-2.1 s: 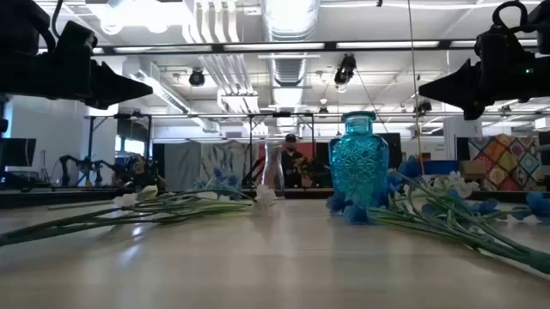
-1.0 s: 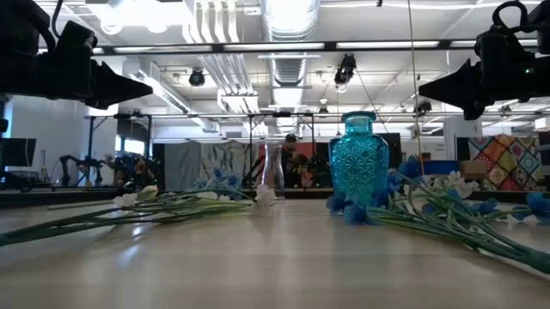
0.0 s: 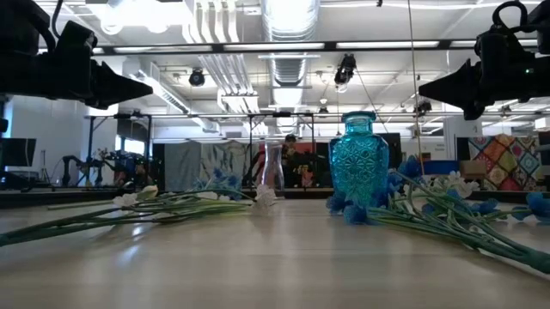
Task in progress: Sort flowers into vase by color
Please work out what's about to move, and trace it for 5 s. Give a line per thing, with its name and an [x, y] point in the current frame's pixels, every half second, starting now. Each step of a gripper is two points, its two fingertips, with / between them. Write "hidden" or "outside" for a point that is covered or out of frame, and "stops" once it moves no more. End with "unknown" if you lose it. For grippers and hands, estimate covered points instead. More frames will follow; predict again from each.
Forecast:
single blue rose: hidden hidden hidden hidden hidden hidden hidden hidden [345, 125] [292, 77] [274, 72]
robot's left gripper: [152, 91]/[152, 91] [152, 91]/[152, 91] [152, 91]/[152, 91] [152, 90]/[152, 90] [153, 82]/[153, 82] [152, 86]/[152, 86] [150, 88]/[150, 88] [151, 88]/[151, 88] [151, 86]/[151, 86] [151, 79]/[151, 79] [151, 77]/[151, 77]
robot's right gripper: [420, 99]/[420, 100] [420, 99]/[420, 100] [420, 99]/[420, 100] [417, 121]/[417, 122] [401, 115]/[402, 116] [374, 133]/[381, 136] [356, 175]/[369, 178] [351, 201]/[361, 203] [329, 145]/[330, 145] [286, 60]/[286, 60] [271, 53]/[272, 53]

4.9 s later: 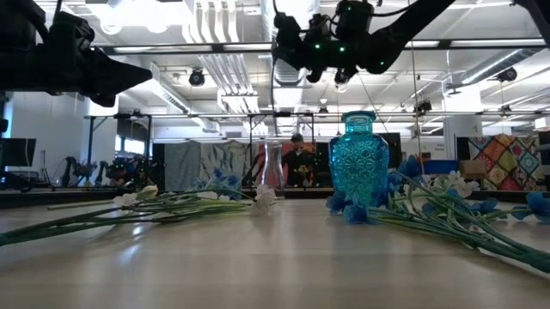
single blue rose: [275, 70] [272, 81] [269, 104] [267, 128] [257, 128] stops
robot's left gripper: [151, 77]/[151, 77] [151, 78]/[151, 78] [151, 81]/[151, 81] [152, 83]/[152, 83] [156, 96]/[156, 96] [167, 114]/[167, 114] [181, 153]/[181, 153] [188, 185]/[196, 184] [189, 198]/[195, 197] [182, 187]/[182, 187] [181, 172]/[184, 170]
robot's right gripper: [275, 53]/[275, 53] [272, 63]/[272, 63] [267, 94]/[267, 94] [267, 109]/[270, 111] [276, 107]/[281, 108] [297, 107]/[297, 107] [326, 108]/[326, 108] [334, 104]/[334, 104] [334, 104]/[334, 104] [333, 106]/[334, 106] [326, 100]/[326, 100]

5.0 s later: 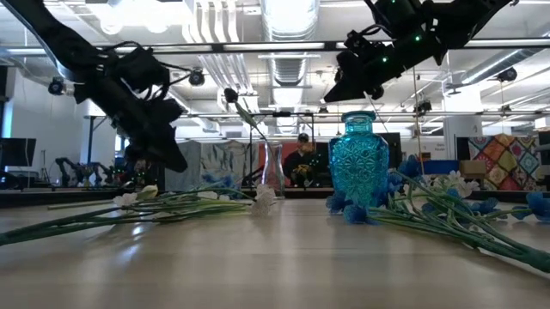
bunch of blue flowers: [198, 189] [200, 188] [202, 188] [205, 187] [210, 186] [219, 147] [226, 80] [238, 51] [239, 45] [247, 44] [277, 46]
robot's left gripper: [181, 172]/[184, 170] [183, 202]/[191, 199] [184, 185]/[189, 182] [185, 197]/[192, 195] [195, 202]/[198, 202] [188, 171]/[189, 171] [205, 104]/[205, 104] [230, 79]/[230, 79] [237, 79]/[237, 79] [232, 93]/[231, 89] [224, 108]/[222, 102]
robot's right gripper: [326, 100]/[326, 100] [325, 99]/[325, 99] [325, 99]/[325, 99] [325, 98]/[325, 99] [325, 99]/[325, 99] [322, 95]/[322, 95] [287, 88]/[287, 89] [250, 79]/[254, 86] [235, 57]/[238, 64] [238, 53]/[238, 53] [272, 73]/[272, 73]

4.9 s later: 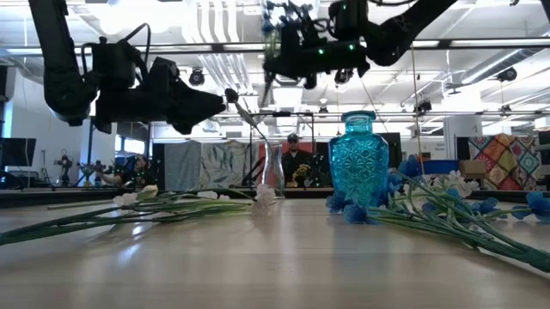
bunch of blue flowers: [275, 43] [286, 61] [282, 90] [274, 114] [271, 118] stops
bunch of white flowers: [450, 192] [450, 192] [450, 192] [450, 192] [450, 192] [450, 192] [450, 192] [450, 192] [448, 193] [446, 194] [429, 163]
robot's left gripper: [224, 107]/[222, 101] [224, 108]/[222, 103] [223, 109]/[221, 104] [223, 112]/[221, 106] [223, 112]/[221, 107] [223, 112]/[221, 107] [223, 112]/[221, 107] [222, 115]/[220, 111] stops
robot's right gripper: [266, 68]/[266, 68] [279, 73]/[279, 73] [273, 99]/[273, 99] [270, 110]/[274, 112] [273, 105]/[281, 109] [287, 91]/[296, 94] [320, 86]/[329, 89] [378, 149]/[392, 149] [430, 176]/[451, 176] [437, 196]/[455, 197] [423, 179]/[424, 179]

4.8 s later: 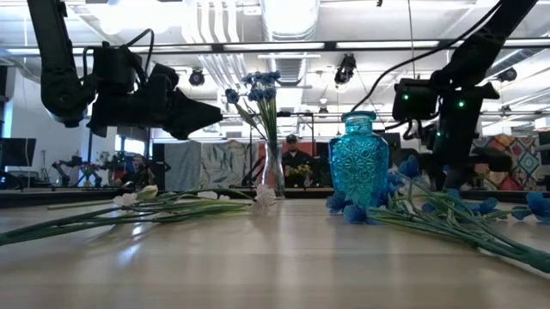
bunch of white flowers: [444, 194] [405, 117] [366, 39] [341, 11] [336, 26] [341, 54] [348, 74] [350, 75] [348, 74] [350, 76] [348, 79]
robot's left gripper: [221, 117]/[220, 113] [217, 118]/[215, 114] [216, 116]/[215, 113] [214, 117]/[213, 115] [209, 113]/[207, 111] [199, 120]/[198, 117] [183, 138]/[184, 137] [165, 141]/[168, 141] [149, 153]/[156, 155] [141, 160]/[148, 163] [123, 181]/[130, 183]
robot's right gripper: [437, 196]/[442, 196] [371, 124]/[372, 124] [345, 10]/[345, 10] [332, 1]/[332, 1] [329, 21]/[329, 22] [329, 53]/[335, 58] [347, 54]/[355, 62] [357, 27]/[364, 39] [377, 11]/[380, 25] [429, 65]/[430, 69] [432, 82]/[432, 82]

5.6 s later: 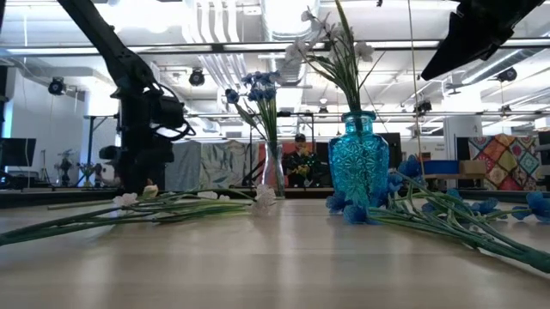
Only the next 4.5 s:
single white rose: [112, 200] [114, 200] [113, 200] [113, 200] [114, 200] [118, 193] [155, 131] [173, 99] [186, 77] [218, 76]
robot's left gripper: [132, 193]/[138, 194] [137, 194]/[138, 194] [137, 170]/[138, 170] [129, 186]/[138, 189] [135, 192]/[141, 193] [142, 187]/[142, 188] [171, 110]/[171, 110] [168, 39]/[168, 39] [171, 20]/[171, 20] outside
robot's right gripper: [426, 77]/[426, 77] [424, 76]/[425, 76] [424, 76]/[424, 76] [424, 76]/[424, 76] [424, 76]/[424, 76] [424, 76]/[424, 76] [424, 76]/[424, 76] [415, 51]/[415, 51] [383, 10]/[383, 10] outside

